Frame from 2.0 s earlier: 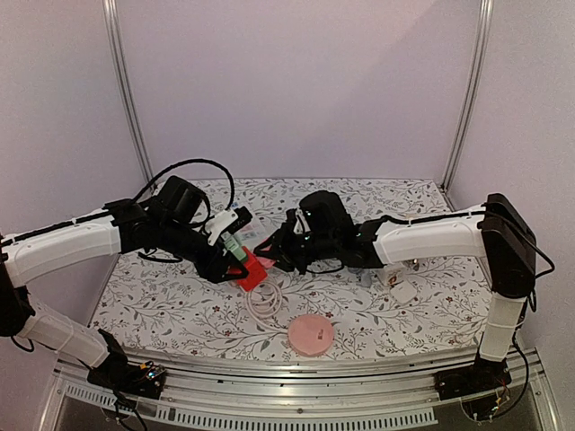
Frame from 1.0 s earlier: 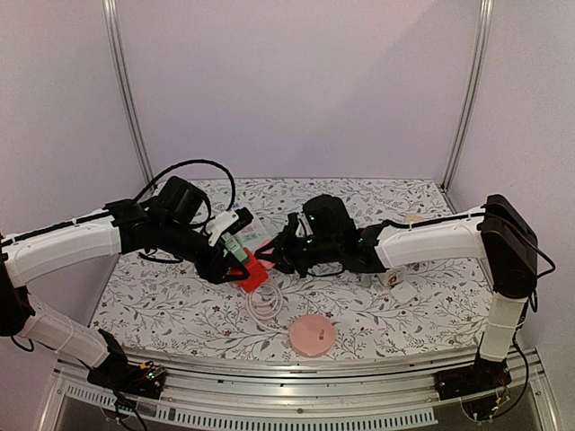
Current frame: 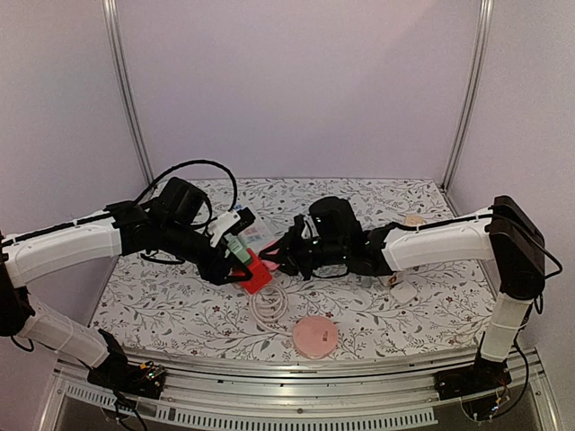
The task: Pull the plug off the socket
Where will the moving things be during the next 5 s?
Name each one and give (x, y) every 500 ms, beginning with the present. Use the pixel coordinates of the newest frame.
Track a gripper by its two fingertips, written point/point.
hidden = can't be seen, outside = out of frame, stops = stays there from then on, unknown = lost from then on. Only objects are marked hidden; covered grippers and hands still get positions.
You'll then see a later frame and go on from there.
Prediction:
red cube socket: (253, 273) (254, 272) (255, 270) (255, 270) (255, 272) (256, 272) (256, 271) (256, 270) (256, 270) (250, 267) (245, 257)
pink plug adapter: (270, 259) (271, 258) (272, 256) (273, 256) (273, 257) (274, 257) (274, 256) (276, 256) (276, 256) (300, 260) (328, 264)
green plug adapter: (238, 249) (239, 249) (239, 247) (239, 247) (240, 248) (240, 248) (240, 247) (240, 246) (240, 246) (234, 243) (229, 235)
white power strip with colored outlets: (256, 234) (257, 234) (258, 233) (258, 233) (258, 233) (258, 233) (259, 233) (259, 233) (259, 233) (255, 229) (252, 222)
robot's left gripper: (241, 261)/(250, 276) (242, 260)/(251, 275) (242, 258)/(250, 271) (242, 258)/(251, 272) (244, 260)/(252, 275) (243, 259)/(252, 275) (243, 258)/(251, 272) (243, 258)/(251, 271) (243, 258)/(251, 271) (238, 266)/(247, 282) (230, 245)/(240, 253)
robot's right gripper: (263, 255)/(266, 258) (264, 254)/(267, 257) (265, 252)/(268, 256) (266, 253)/(269, 256) (266, 254)/(269, 257) (268, 254)/(270, 258) (268, 254)/(271, 257) (269, 252)/(272, 256) (269, 253)/(272, 256) (281, 249)/(284, 253) (308, 248)/(312, 251)

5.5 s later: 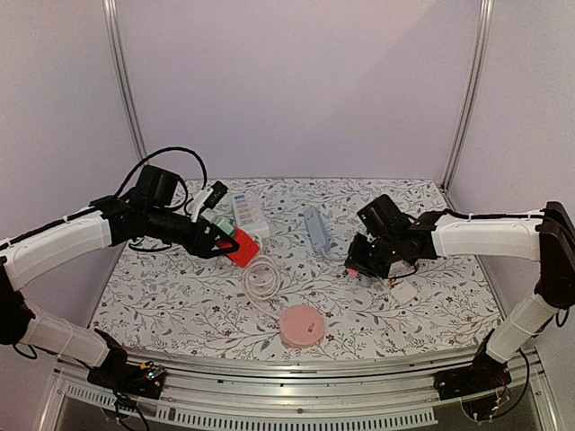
red cube socket: (241, 248) (241, 248) (241, 248) (242, 249) (256, 267) (267, 280) (273, 286) (271, 292) (268, 291) (273, 293) (271, 295)
pink plug adapter: (354, 268) (358, 294) stops
green plug adapter: (224, 227) (224, 227) (224, 228) (225, 229) (240, 243) (252, 254) (256, 258) hidden (257, 265) (265, 271) hidden
round pink power strip with cord: (302, 326) (302, 326) (302, 326) (302, 326) (315, 335) (328, 344) (334, 348) (331, 350) (328, 352) (330, 353) (334, 355)
white power strip with colored outlets: (250, 215) (250, 215) (250, 216) (251, 216) (261, 228) (269, 237) stops
robot's left gripper: (226, 239)/(237, 246) (226, 238)/(237, 246) (226, 238)/(237, 246) (227, 240)/(238, 247) (244, 260)/(253, 274) (260, 267)/(267, 280) (263, 272)/(270, 283) (262, 277)/(269, 286) (257, 279)/(265, 290) (259, 280)/(272, 292) (255, 273)/(278, 291)
robot's right gripper: (347, 264)/(352, 266) (352, 291)/(356, 292) (351, 291)/(364, 296) (354, 278)/(380, 287) (329, 242)/(358, 252) (279, 247)/(302, 245) (261, 265)/(280, 258) (257, 265)/(275, 256) (256, 267)/(273, 260) (295, 266)/(315, 262) (298, 264)/(318, 260)

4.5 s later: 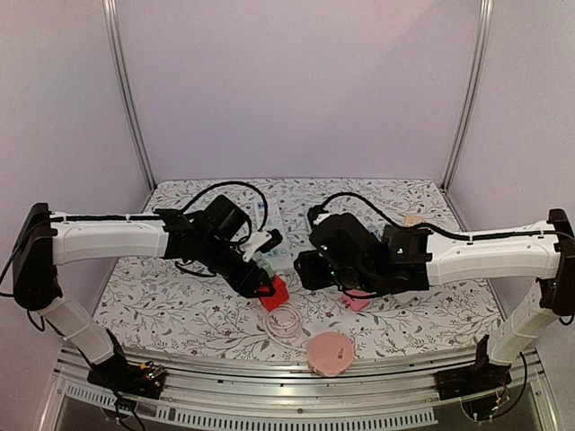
red cube socket: (273, 294) (271, 295) (260, 294) (260, 294) (261, 294) (261, 294) (261, 292) (262, 278) stops
green plug adapter: (266, 271) hidden (243, 278) (244, 277) hidden hidden hidden hidden hidden hidden hidden
round pink power strip with cord: (331, 353) (334, 355) (334, 355) (334, 355) (334, 355) (334, 355) (331, 355) (318, 356) (315, 356) stops
robot's left gripper: (260, 281)/(273, 293) (254, 273)/(277, 290) (221, 264)/(246, 264) (192, 265)/(216, 255) (187, 280)/(211, 269) (191, 279)/(213, 269) (200, 279)/(219, 271) (230, 282)/(248, 281) (242, 277)/(262, 278) stops
robot's right gripper: (296, 265)/(315, 261) (297, 264)/(318, 260) (270, 263)/(295, 255) (239, 278)/(263, 267) (238, 282)/(255, 273) (240, 279)/(252, 271) (245, 273)/(252, 268) (251, 250)/(259, 247) stops

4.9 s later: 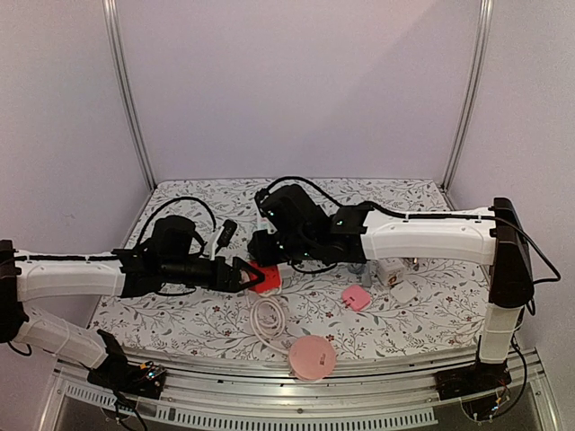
red cube socket: (263, 277) (264, 277) (265, 278) (266, 277) (275, 266) (274, 264) (273, 263) (273, 263) stops
round pink power strip with cord: (312, 357) (312, 357) (311, 358) (310, 358) (302, 357) (294, 356) (290, 356) (289, 356) (288, 356) (286, 356) (282, 356)
robot's left gripper: (246, 277)/(264, 278) (251, 278)/(263, 279) (252, 278)/(263, 280) (252, 279)/(265, 282) (263, 261)/(277, 267) (261, 261)/(272, 272) (260, 260)/(271, 272) (261, 258)/(270, 270) stops
robot's right gripper: (252, 247)/(260, 245) (252, 247)/(261, 246) (255, 247)/(263, 246) (258, 247)/(267, 248) (268, 233)/(277, 233) (274, 235)/(283, 236) (274, 235)/(282, 236) (271, 236)/(280, 236) (272, 233)/(281, 233) stops

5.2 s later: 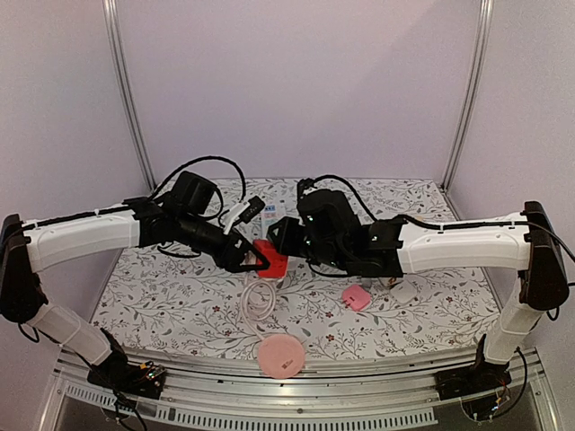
red cube socket: (270, 259) (273, 260) (274, 263) (275, 263) (277, 264) (274, 264) (259, 249) (246, 231) (244, 231) (246, 231) (251, 231)
green plug adapter: (276, 233) (278, 235) (279, 237) (281, 236) (287, 236) (298, 237) (324, 247) (345, 260) (344, 269) (337, 273) (337, 273)
round pink power strip with cord: (281, 356) (281, 356) (281, 356) (280, 356) (278, 356) (275, 356) (258, 349) (241, 340) stops
white power strip with colored outlets: (274, 237) (275, 237) (276, 237) (276, 237) (276, 237) (276, 236) (274, 228) (271, 220) stops
robot's left gripper: (258, 255)/(267, 264) (260, 255)/(268, 263) (261, 258)/(271, 270) (260, 255)/(269, 265) (264, 254)/(272, 263) (258, 258)/(268, 272) (243, 243)/(255, 252) (232, 229)/(244, 236) (232, 229)/(244, 236) (233, 230)/(245, 237) (240, 230)/(251, 235)
robot's right gripper: (272, 231)/(280, 233) (274, 231)/(283, 233) (278, 235)/(287, 237) (278, 232)/(286, 234) (283, 230)/(292, 232) (301, 235)/(309, 237) (308, 240)/(317, 242) (345, 257)/(353, 260) (342, 265)/(351, 268) (341, 264)/(359, 269) (320, 238)/(350, 242)

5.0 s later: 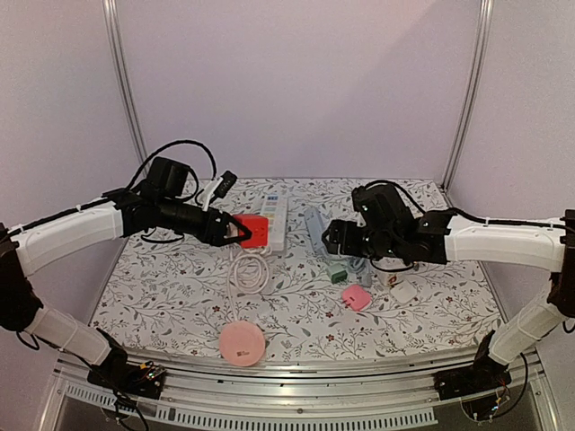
red cube socket: (251, 231) (256, 236) (259, 238) (259, 238) (262, 240) (272, 247) (291, 238) (297, 226) stops
round pink power strip with cord: (243, 343) (246, 350) (247, 353) (247, 353) (248, 353) (249, 354) (263, 350) (278, 342) stops
white power strip with colored outlets: (273, 222) (276, 226) (278, 227) hidden hidden (280, 228) (286, 230) stops
robot's left gripper: (239, 230)/(250, 235) (245, 237)/(255, 239) (246, 240)/(256, 241) (247, 240)/(256, 241) (247, 240)/(256, 241) (245, 230)/(259, 232) (254, 235)/(265, 240) (270, 254)/(277, 258) (275, 249)/(280, 250) stops
robot's right gripper: (323, 238)/(352, 242) (268, 244)/(300, 239) (244, 258)/(276, 250) (244, 252)/(272, 246) (245, 252)/(269, 247) (261, 262)/(284, 257) (286, 250)/(309, 248) (287, 237)/(311, 237) (284, 238)/(307, 238) stops

